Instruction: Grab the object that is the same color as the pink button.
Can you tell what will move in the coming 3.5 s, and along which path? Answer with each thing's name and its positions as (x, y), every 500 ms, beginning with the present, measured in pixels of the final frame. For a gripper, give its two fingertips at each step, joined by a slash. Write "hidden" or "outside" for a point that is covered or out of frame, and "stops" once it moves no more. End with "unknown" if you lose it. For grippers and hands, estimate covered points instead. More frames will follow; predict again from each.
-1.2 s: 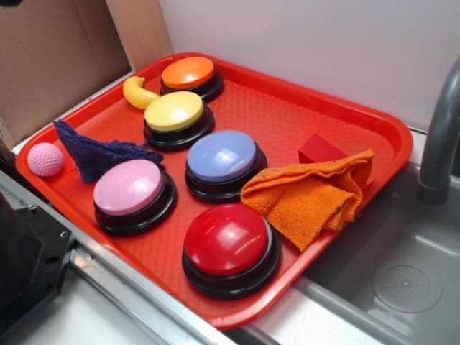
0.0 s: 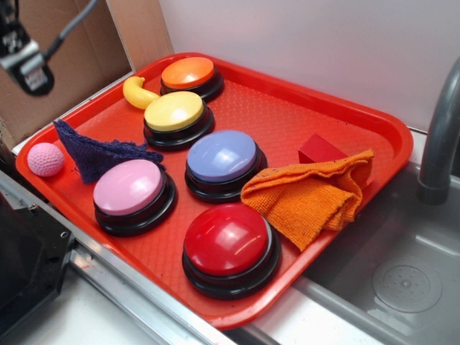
pink golf ball: (45, 160) (45, 160) (45, 160) (45, 159) (45, 159) (45, 156) (80, 118) (115, 81)
dark blue cloth: (101, 154) (101, 154) (101, 154) (106, 153) (114, 151) (121, 149) stops
robot's right gripper: (25, 66)/(49, 83) (32, 116)/(57, 135) (33, 138)/(59, 162) (34, 147)/(63, 173) (39, 149)/(62, 168) (41, 151)/(59, 164) (67, 121)/(84, 127) (124, 73)/(141, 77)

